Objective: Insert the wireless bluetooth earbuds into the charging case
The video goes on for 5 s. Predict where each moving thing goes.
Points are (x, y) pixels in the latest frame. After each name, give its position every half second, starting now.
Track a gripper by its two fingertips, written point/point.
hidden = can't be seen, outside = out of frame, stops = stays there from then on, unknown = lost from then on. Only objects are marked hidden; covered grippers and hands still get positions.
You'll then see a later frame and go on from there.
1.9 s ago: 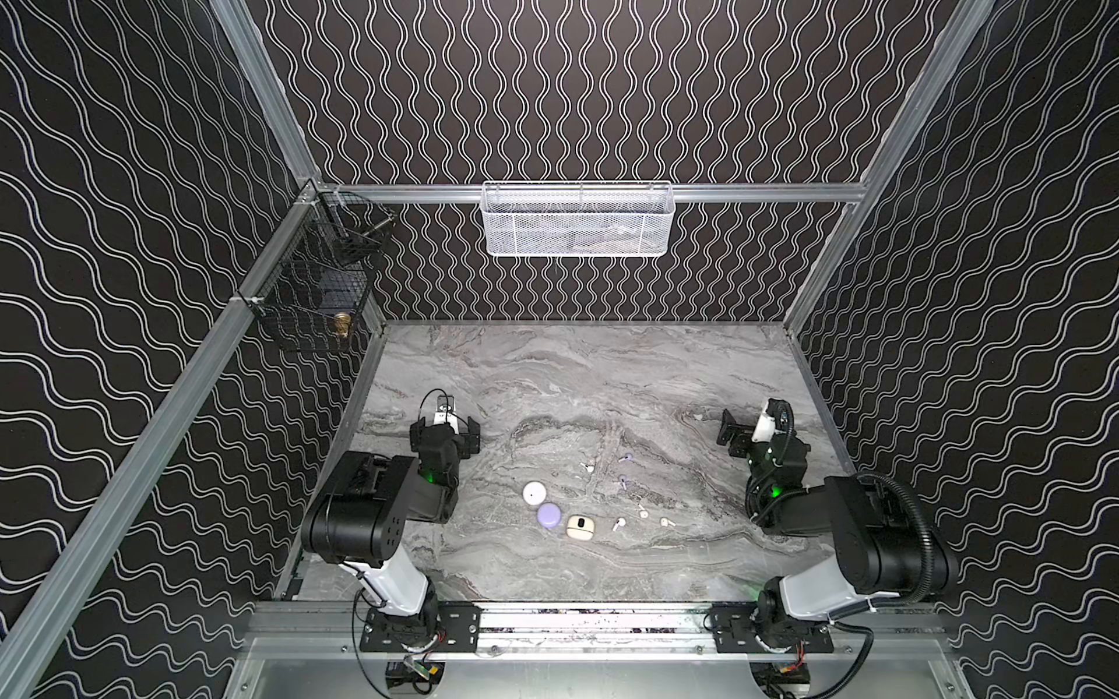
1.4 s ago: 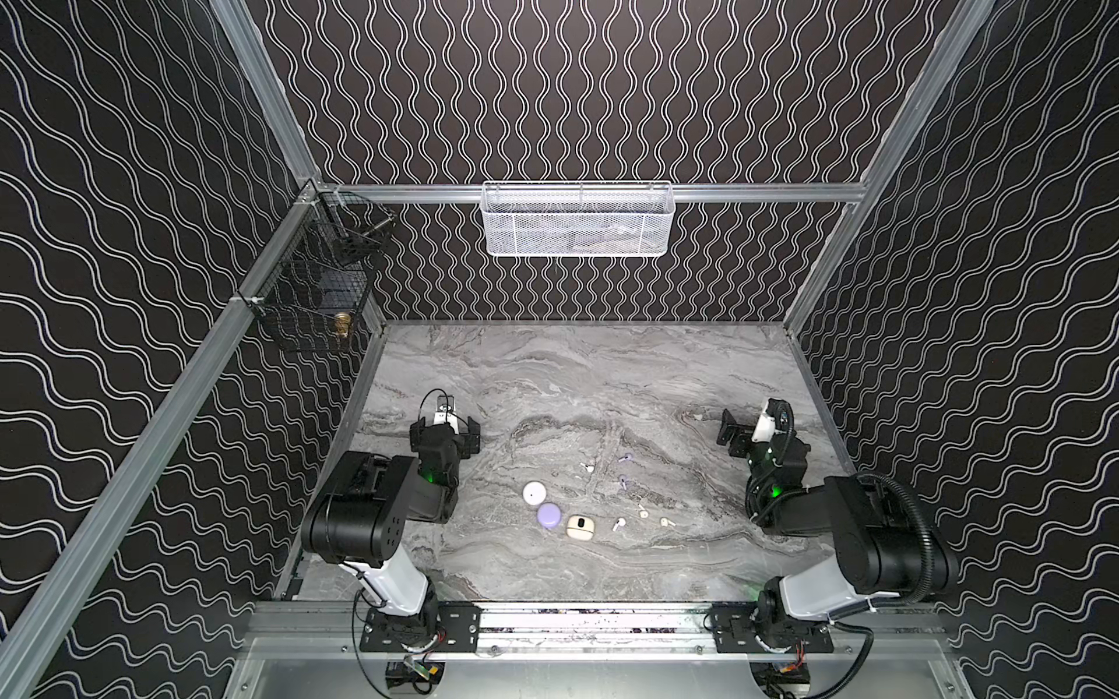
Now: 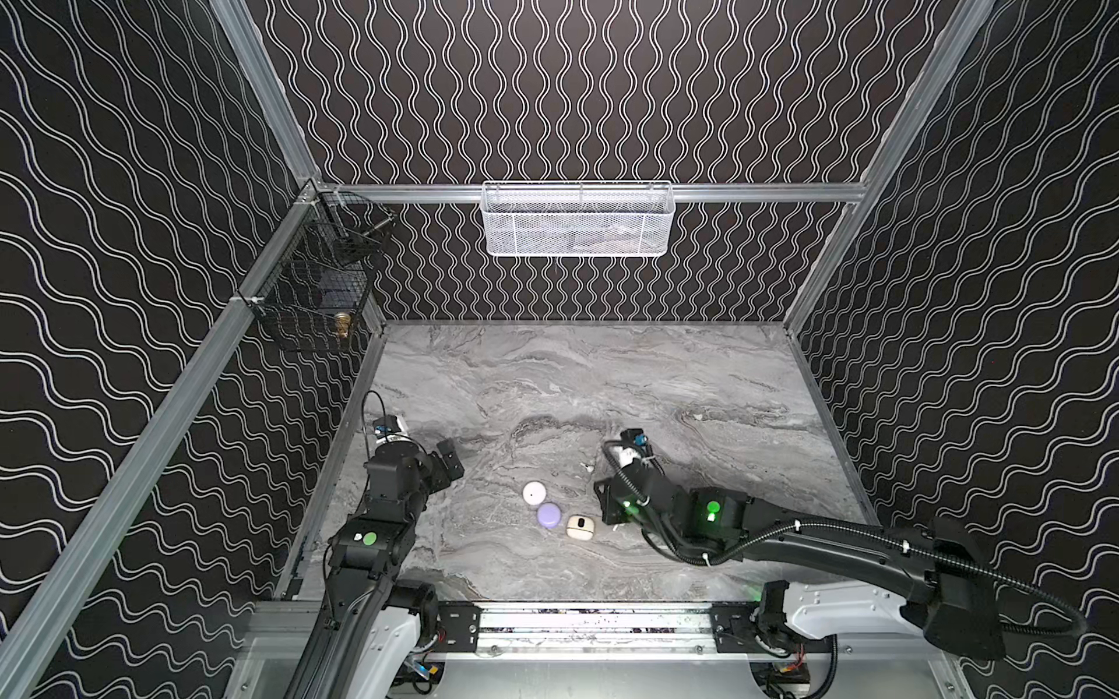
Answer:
beige charging case: (581, 526) (581, 526) (579, 526) hidden hidden (556, 474) (540, 461) (526, 451) (523, 453) hidden hidden
robot's left gripper: (407, 463)/(451, 445) (431, 472)/(468, 460) (435, 470)/(471, 460) (435, 470)/(471, 460) (435, 470)/(471, 459) (434, 470)/(471, 459) (434, 470)/(470, 459) (433, 470)/(470, 459) (426, 472)/(465, 458) (416, 476)/(457, 459) (415, 477)/(458, 459)
robot's right gripper: (595, 486)/(605, 484) (603, 544)/(603, 544) (590, 553)/(591, 553) (586, 535)/(588, 535) (569, 509)/(575, 509) (571, 485)/(578, 485) (552, 461)/(564, 461) (534, 445)/(551, 445) (516, 445)/(547, 440) (511, 452)/(541, 445) (515, 453)/(536, 447)

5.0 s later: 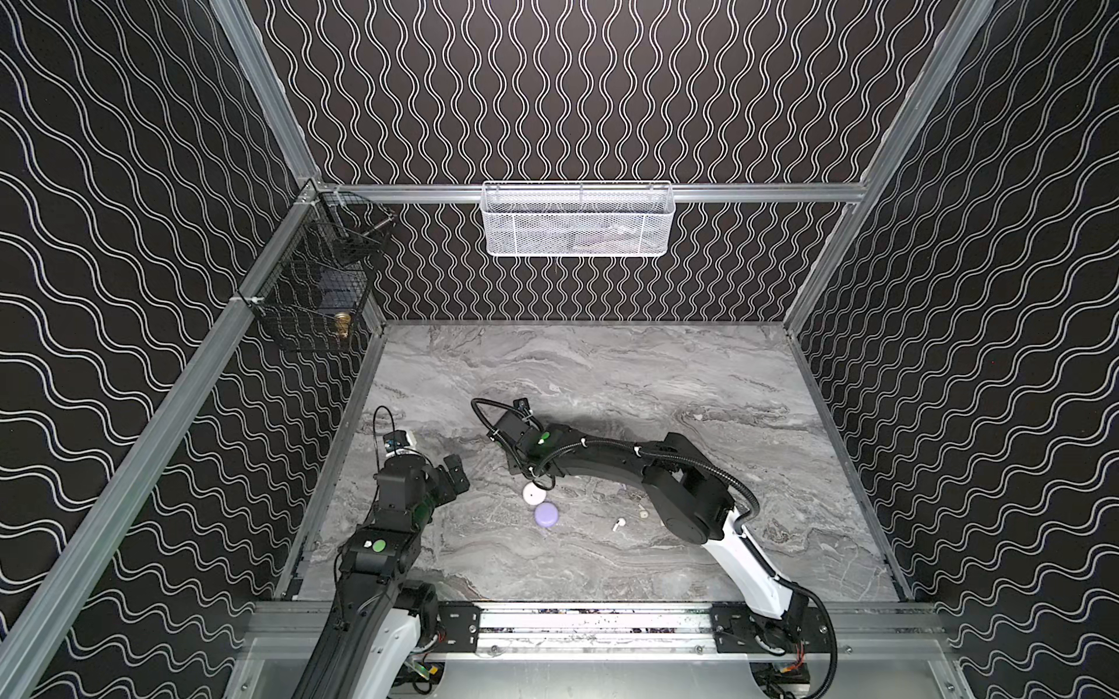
beige charging case: hidden hidden hidden hidden (587, 442) (570, 477) (572, 465) (567, 458) (562, 452) (558, 446) (582, 479)
robot's left gripper: (415, 477)/(458, 459) (416, 476)/(458, 458) (412, 463)/(455, 444) (453, 406)/(486, 404) (499, 431)/(518, 439) (552, 455)/(567, 464) (549, 455)/(564, 465) (553, 461)/(566, 471) (560, 465)/(562, 466) (555, 449)/(560, 454) (579, 479)/(582, 487)
robot's right gripper: (515, 453)/(536, 447) (514, 450)/(536, 444) (530, 458)/(546, 450) (573, 426)/(589, 410) (574, 451)/(587, 429) (555, 481)/(564, 459) (558, 474)/(568, 451) (551, 473)/(562, 450) (549, 473)/(560, 450) (585, 492)/(606, 455) (603, 486)/(618, 458)

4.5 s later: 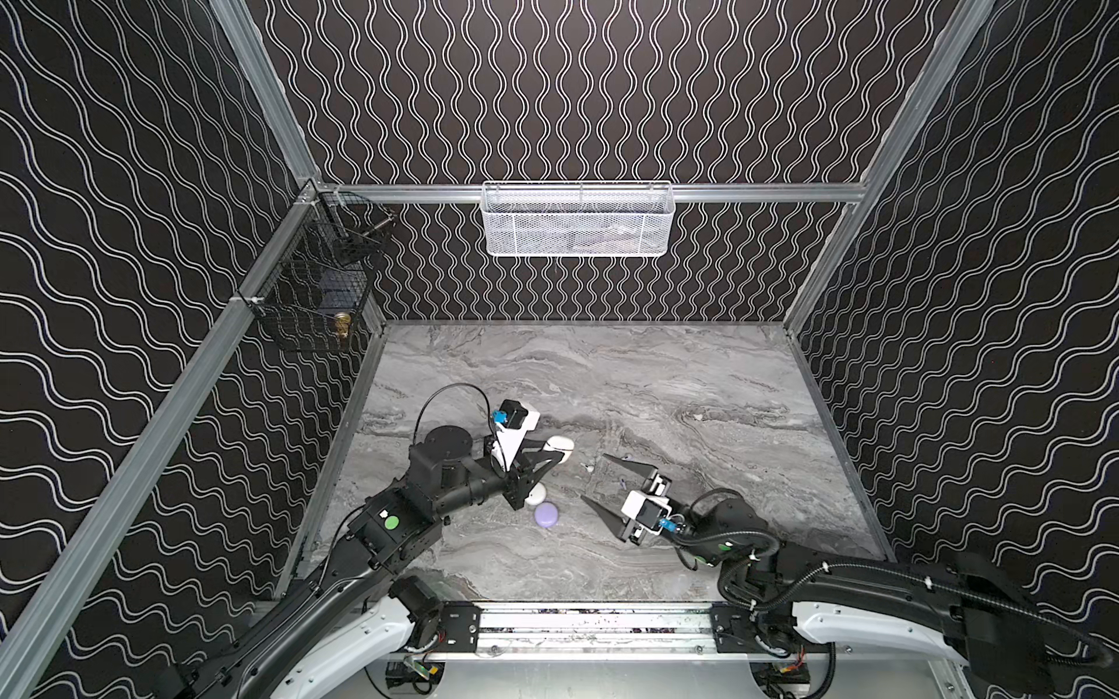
beige charging case: (558, 446) (582, 479) (586, 481) (583, 475) (585, 473) (583, 474) (579, 466) stops
robot's left gripper: (555, 449)/(560, 454) (579, 479)/(582, 487) (582, 479)/(584, 489) (580, 472)/(583, 481) (582, 476)/(585, 485) (578, 479)/(580, 488) (569, 463)/(574, 470) stops
robot's right gripper: (585, 492)/(606, 455) (603, 486)/(618, 458) (592, 490)/(605, 463) (588, 475)/(600, 453) (593, 458)/(607, 440) (608, 435)/(633, 412) (642, 419)/(670, 419) (652, 492)/(681, 493) (646, 509)/(674, 509) (646, 517)/(672, 517) (646, 522)/(664, 523)

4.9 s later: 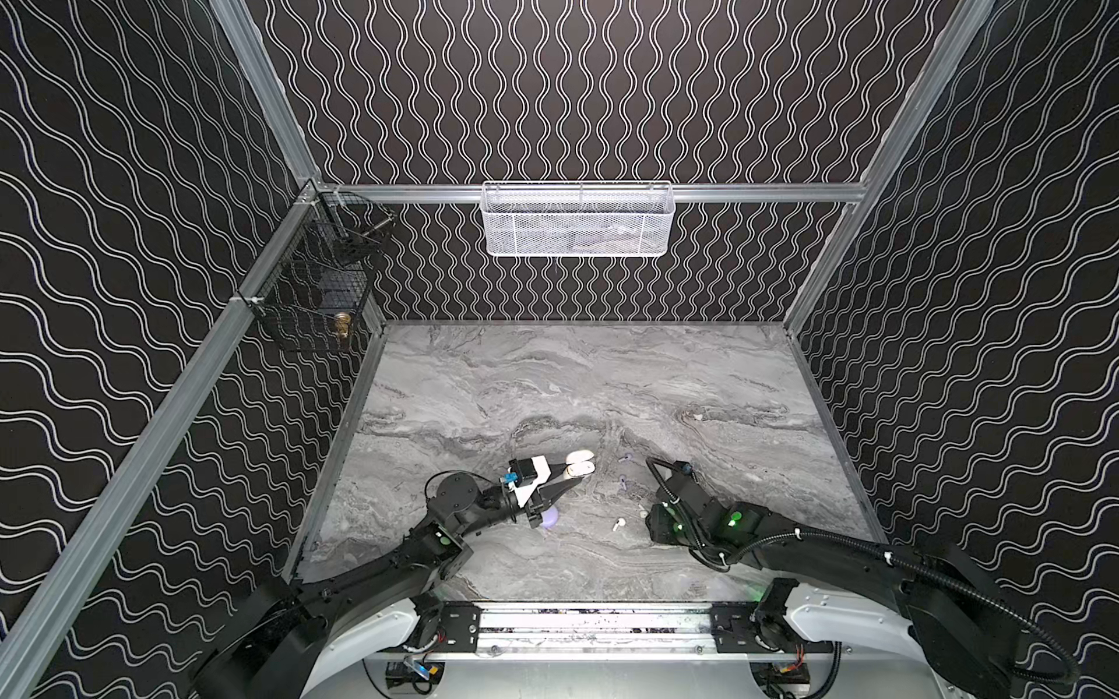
robot's right gripper: (647, 520)/(666, 520) (644, 515)/(663, 516) (651, 518)/(670, 518) (650, 519)/(666, 519) (651, 519)/(664, 518) (648, 518)/(658, 518) (649, 513)/(656, 513) (614, 461)/(622, 459) (596, 479)/(603, 474) (598, 478)/(604, 473) (592, 462)/(598, 457)

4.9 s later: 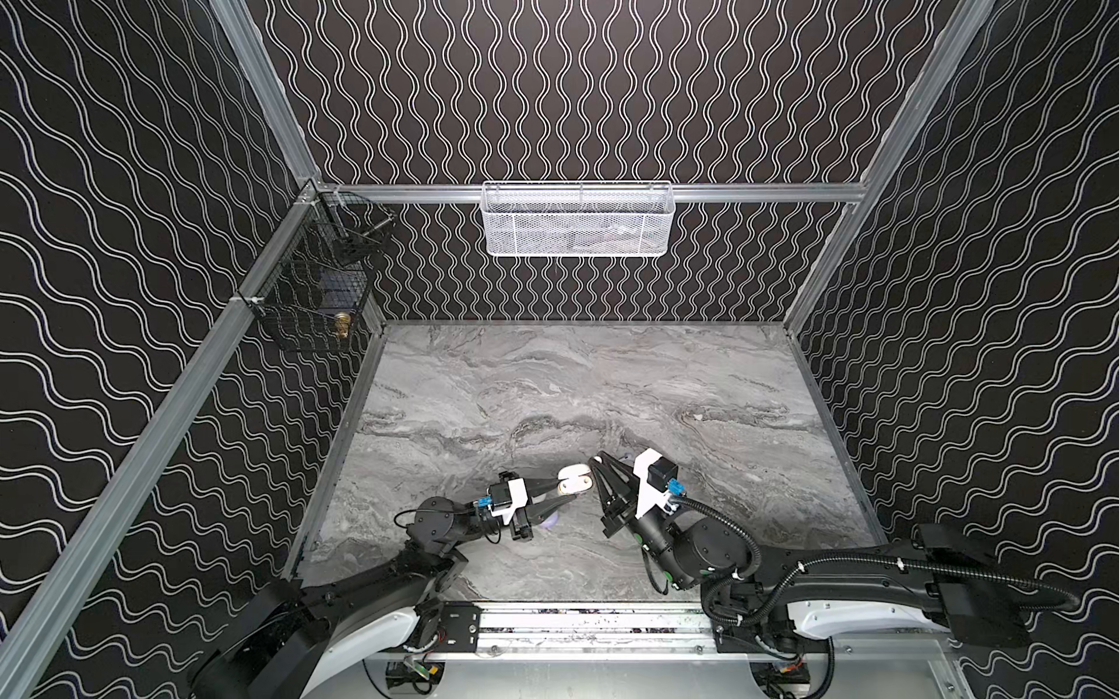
beige earbud: (594, 460) (585, 468) (581, 466) (577, 466) (578, 467) (580, 470) stops
robot's right gripper: (593, 459)/(599, 455) (584, 469)/(590, 464) (580, 462)/(586, 457) (577, 465)/(582, 460) (580, 466)/(586, 460) (580, 467)/(586, 461) (578, 478)/(584, 473) (576, 488)/(598, 467) (612, 472)/(635, 461) (644, 514)/(654, 512) (640, 527)/(640, 527)

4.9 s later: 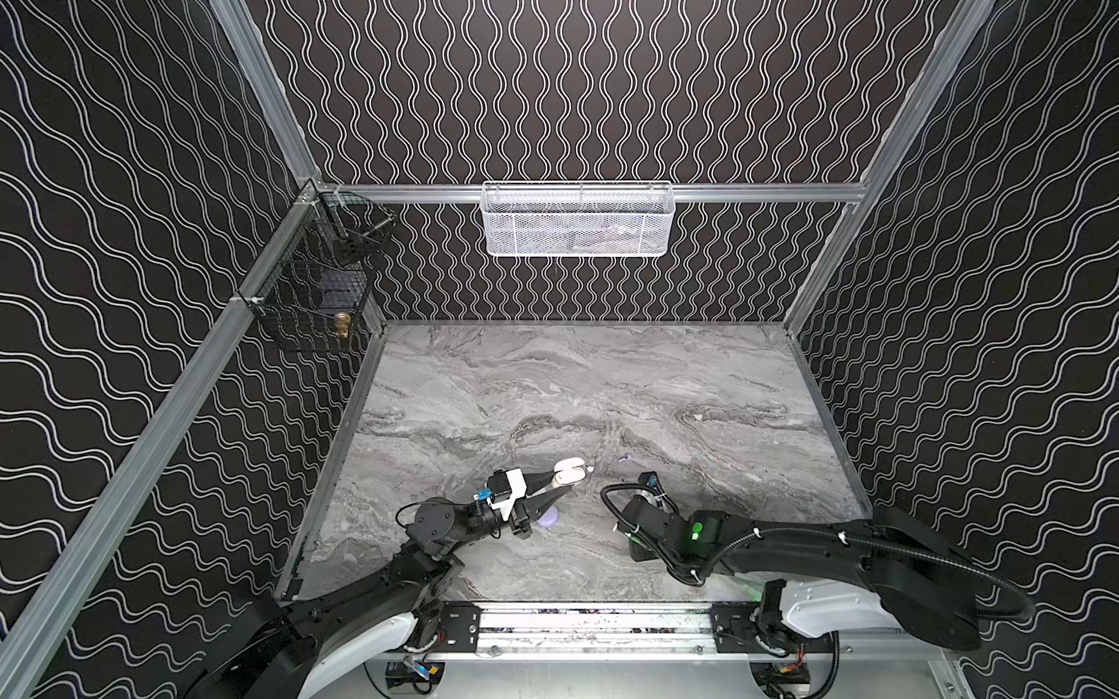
robot's right gripper: (640, 528)/(640, 528) (643, 515)/(643, 515) (647, 502)/(647, 502) (644, 491)/(644, 491) (648, 488)/(652, 488) (641, 498)/(641, 498) (629, 484)/(647, 483) stops

